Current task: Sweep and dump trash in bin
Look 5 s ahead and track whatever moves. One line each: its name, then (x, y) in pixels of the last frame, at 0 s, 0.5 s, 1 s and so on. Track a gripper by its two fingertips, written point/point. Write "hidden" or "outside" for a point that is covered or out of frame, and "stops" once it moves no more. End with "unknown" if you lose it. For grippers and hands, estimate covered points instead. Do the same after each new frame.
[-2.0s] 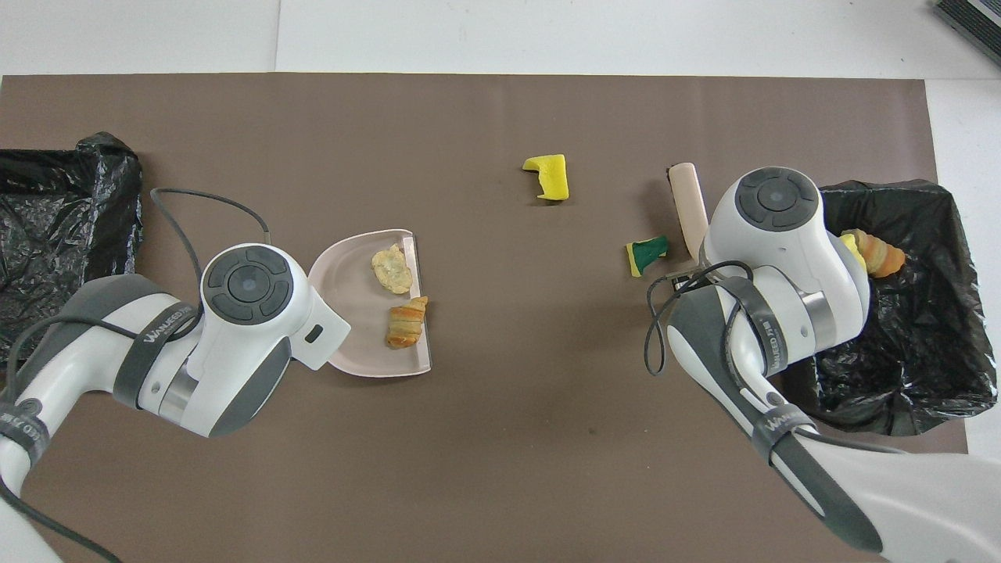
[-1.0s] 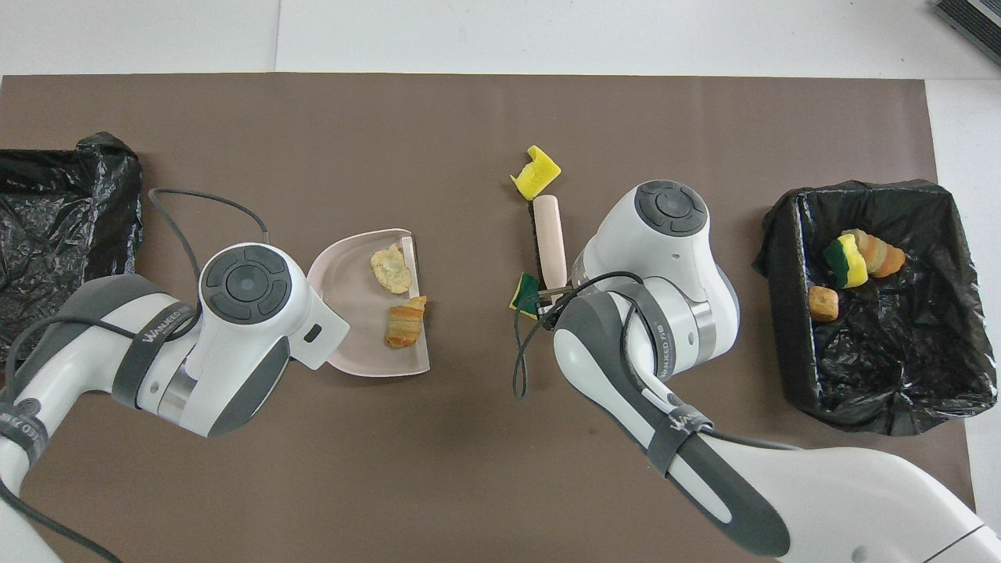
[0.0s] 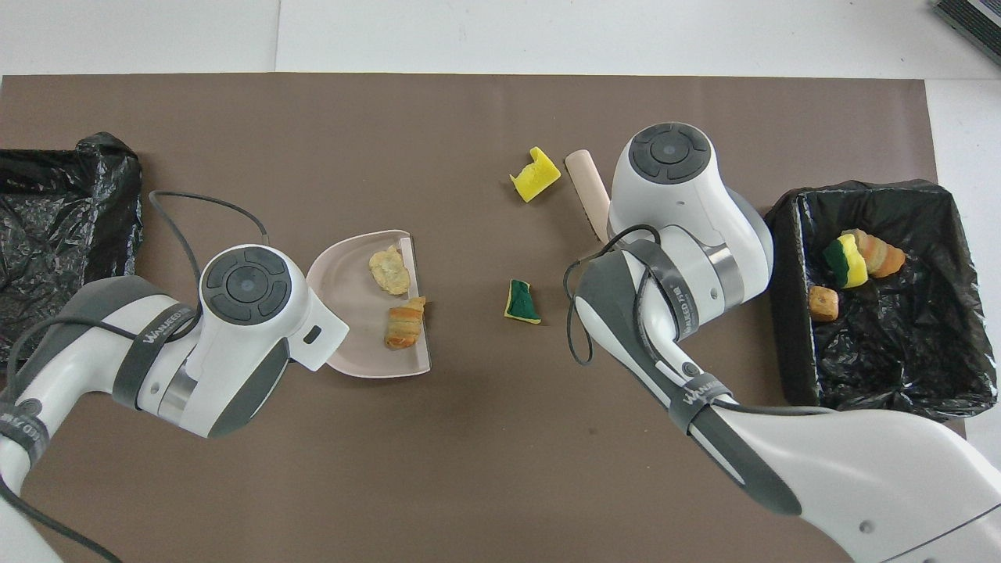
beige hand brush: (610, 239) (611, 207) (567, 232) (525, 279) (536, 301) hidden hidden (510, 360) (445, 360) (406, 365) (413, 370)
yellow sponge piece: (535, 175) (535, 175) (505, 192) (458, 240) (447, 259) (446, 261) (446, 261) (428, 263) (385, 268) (355, 275) (346, 277)
green and yellow sponge piece: (522, 302) (522, 302) (522, 302) hidden hidden (522, 309) (511, 305) (480, 300) (417, 293) (379, 293) (386, 295)
small pale pastry piece: (389, 271) (389, 271) (389, 271) (388, 271) (385, 269) (385, 269) (385, 269) (377, 276) (359, 294) (348, 311) (344, 316)
striped croissant piece: (405, 322) (405, 322) (405, 322) (403, 322) (401, 322) (400, 322) (400, 322) (396, 325) (386, 332) (379, 338) (382, 341)
robot's right gripper: (635, 273)/(620, 279) (633, 232)/(619, 237) (599, 255)/(585, 262) (551, 303)/(538, 311) (560, 335)/(546, 344) (596, 383)/(579, 386) (569, 410)/(553, 409) (508, 395)/(492, 394) (468, 382)/(452, 384) (399, 418)/(382, 420) (426, 418)/(409, 417)

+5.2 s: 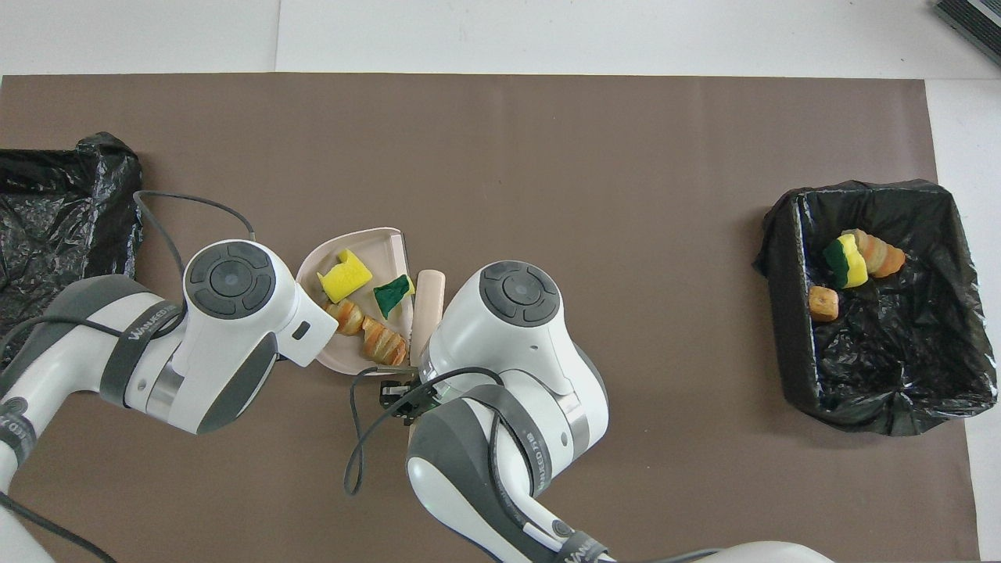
pale pink dustpan: (339, 303) (298, 292) (148, 240) (19, 243) (0, 248) (0, 250) hidden hidden (72, 199) (251, 181) (365, 188)
beige hand brush: (419, 369) (468, 386) (454, 443) (452, 478) stops
yellow sponge piece: (344, 277) (309, 259) (152, 206) (17, 224) hidden hidden (4, 223) (6, 225) hidden hidden hidden
green and yellow sponge piece: (393, 294) (356, 285) (209, 232) hidden hidden (7, 238) (45, 241) (45, 241) hidden hidden hidden
small pale pastry piece: (343, 314) (299, 300) (151, 251) hidden hidden hidden (11, 269) (11, 269) hidden hidden hidden
striped croissant piece: (385, 342) (340, 333) (197, 291) (35, 300) (0, 305) (3, 303) (51, 297) stops
robot's left gripper: (278, 325)/(275, 304) (241, 301)/(242, 280) (61, 258)/(59, 234) outside outside outside outside outside outside (204, 224)/(191, 204) (347, 242)/(326, 234)
robot's right gripper: (428, 420)/(410, 419) (491, 431)/(473, 431) (472, 496)/(454, 497) (465, 529)/(448, 529) (477, 536)/(442, 538) (516, 468)/(447, 467) (615, 366)/(541, 373) (700, 315)/(627, 325) (768, 285)/(696, 297) (898, 253)/(826, 264) (950, 247)/(873, 257)

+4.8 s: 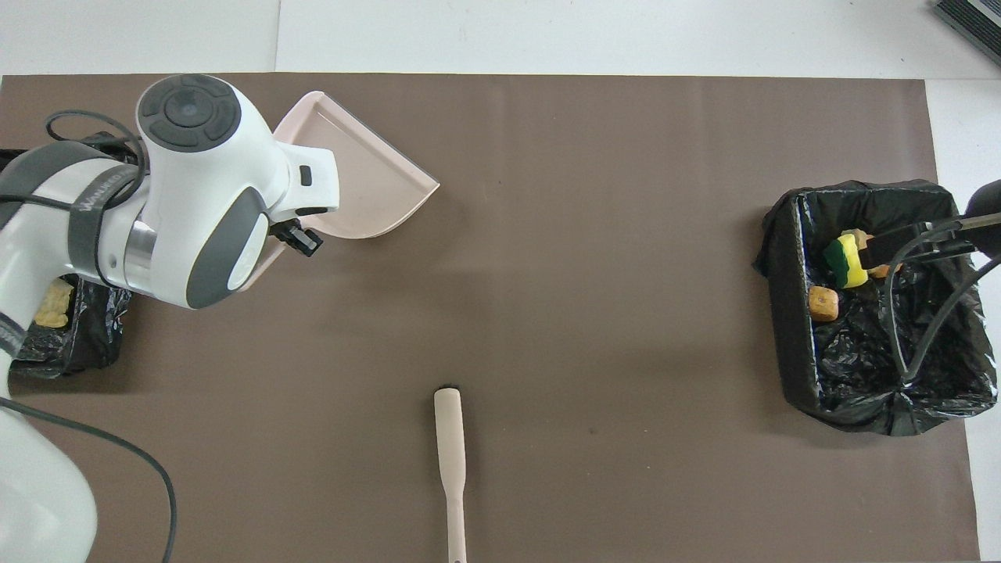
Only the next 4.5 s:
pale pink dustpan: (338, 181) (403, 198) (444, 212) (446, 223) stops
robot's left gripper: (297, 239)/(279, 225) (407, 238)/(385, 238) (453, 251)/(433, 251) (454, 261)/(434, 261) (467, 256)/(411, 256) (368, 245)/(304, 244) (200, 272)/(122, 260) (60, 276)/outside stops
robot's right gripper: (940, 247)/(864, 258) (963, 252)/(881, 258) (946, 269)/(865, 277) stops

